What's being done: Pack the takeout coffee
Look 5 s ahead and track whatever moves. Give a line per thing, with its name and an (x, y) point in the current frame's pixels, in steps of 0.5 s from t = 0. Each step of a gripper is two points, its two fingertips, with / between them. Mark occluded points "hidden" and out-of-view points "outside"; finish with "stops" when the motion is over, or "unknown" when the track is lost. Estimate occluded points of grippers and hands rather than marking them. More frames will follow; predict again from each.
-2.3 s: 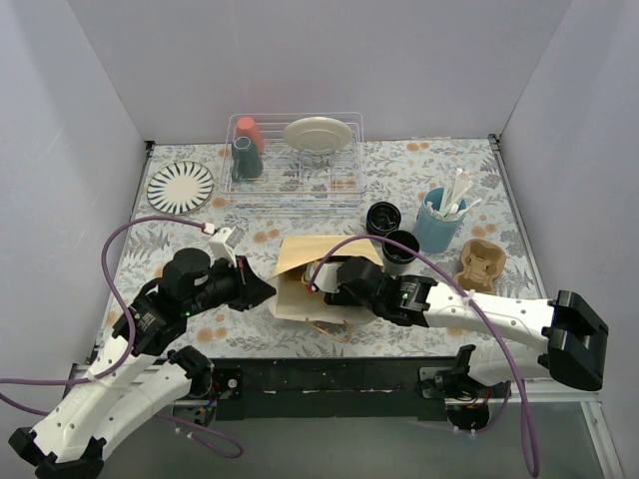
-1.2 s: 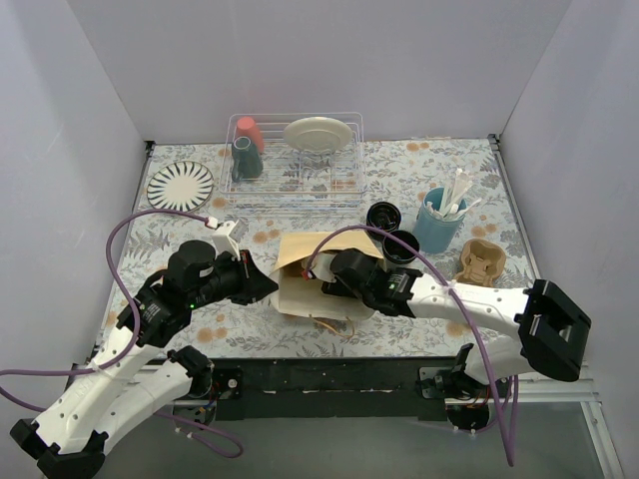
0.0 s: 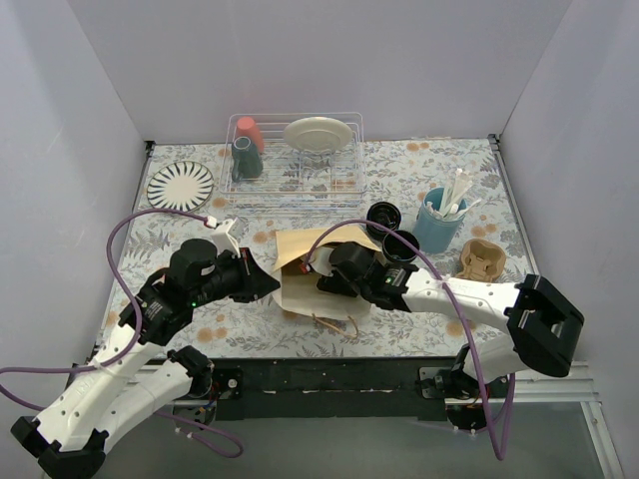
brown paper bag: (323, 272) (326, 272) (327, 271) (327, 267) (326, 261) (326, 254) (324, 249) (323, 247) (322, 249) (321, 252) (320, 255)
robot's left gripper: (278, 283)/(280, 283) (280, 280)/(281, 280) (280, 277)/(281, 277) (279, 274)/(280, 274) (274, 271)/(276, 270) (273, 256)/(281, 254) (273, 243)/(291, 240) (263, 235)/(283, 232) (258, 244)/(277, 244) (274, 245)/(275, 245) (273, 247)/(274, 247)
robot's right gripper: (344, 274)/(354, 247) (348, 277)/(359, 247) (353, 273)/(364, 244) (353, 271)/(366, 242) (347, 267)/(360, 240) (341, 263)/(355, 236) (337, 253)/(353, 227) (335, 254)/(352, 230) (333, 257)/(350, 234) (331, 262)/(347, 239) (327, 276)/(339, 248)

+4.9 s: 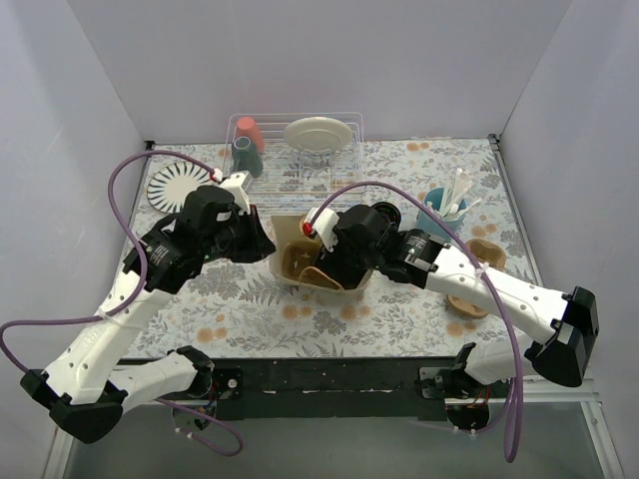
robot's left gripper: (273, 247)/(275, 247) (274, 251)/(276, 251) (272, 253)/(274, 253) (270, 254)/(271, 253) (267, 253)/(268, 253) (263, 231)/(279, 228) (291, 193)/(302, 188) (303, 193)/(309, 188) (307, 204)/(314, 197) (312, 204)/(315, 201) (311, 203)/(313, 203)
robot's right gripper: (327, 273)/(341, 246) (323, 284)/(332, 253) (322, 287)/(333, 254) (327, 279)/(341, 252) stops

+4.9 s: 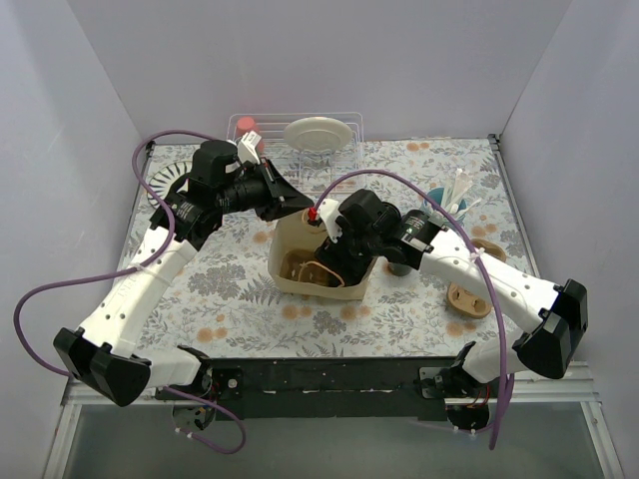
brown pulp cup carrier: (316, 270) (320, 270) (324, 270) (325, 268) (318, 266) (318, 256) (318, 255) (319, 256) (320, 257) (317, 261) (316, 262)
robot's left gripper: (312, 203)/(313, 202) (310, 204)/(311, 203) (309, 204)/(310, 203) (307, 200)/(309, 199) (300, 203)/(301, 202) (297, 194)/(300, 191) (286, 189)/(300, 180) (260, 223)/(279, 218) (269, 229)/(272, 229) (268, 236)/(270, 236) (266, 238)/(268, 237)
robot's right gripper: (331, 278)/(347, 255) (332, 277)/(346, 254) (327, 273)/(342, 248) (324, 268)/(338, 244) (315, 275)/(328, 253) (312, 280)/(325, 255) (313, 279)/(325, 255) (317, 274)/(329, 252) (314, 266)/(324, 246) (311, 264)/(317, 247) (318, 269)/(318, 258)

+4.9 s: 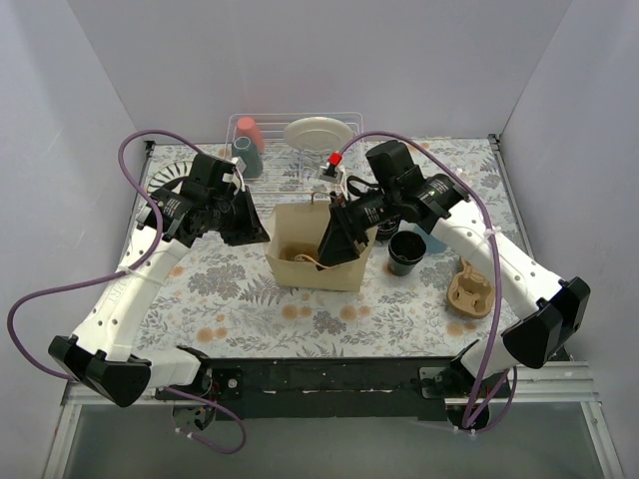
white wrapped straw: hidden hidden hidden hidden hidden (446, 199) (446, 199) (446, 199) (446, 199) (454, 187) (466, 180)
robot's left gripper: (267, 238)/(268, 238) (266, 238)/(268, 237) (266, 238)/(268, 237) (265, 238)/(267, 237) (263, 234)/(271, 231) (245, 205)/(282, 192) (230, 200)/(268, 190) (228, 207)/(267, 197) (224, 210)/(264, 199) (224, 208)/(263, 198) (225, 204)/(264, 195)
robot's right gripper: (316, 265)/(317, 252) (322, 274)/(321, 266) (323, 273)/(325, 265) (319, 244)/(328, 231) (323, 210)/(340, 195) (360, 170)/(389, 162) (438, 186)/(458, 185) (438, 181)/(453, 181) (444, 179)/(447, 179) (456, 157)/(456, 157) (476, 134)/(476, 134)

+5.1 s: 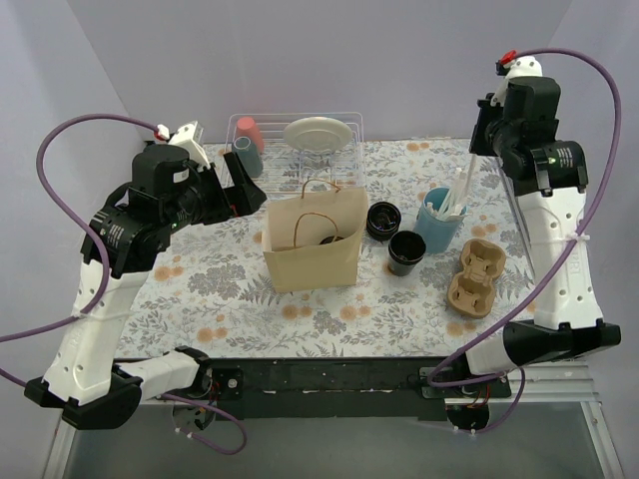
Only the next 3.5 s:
white wrapped straw: (467, 180) (457, 141) (402, 158) (346, 174) hidden hidden hidden hidden
robot's left gripper: (224, 203)/(264, 194) (223, 200)/(262, 191) (218, 197)/(259, 187) (218, 197)/(258, 188) (217, 203)/(257, 193) (217, 204)/(257, 195) (220, 196)/(259, 187) (216, 190)/(253, 185)
robot's right gripper: (478, 134)/(478, 134) (477, 103)/(477, 103) (397, 109)/(397, 109) (380, 111)/(380, 111) (319, 186)/(319, 186) (329, 202)/(343, 196) (345, 192)/(376, 182) (353, 205)/(385, 199)

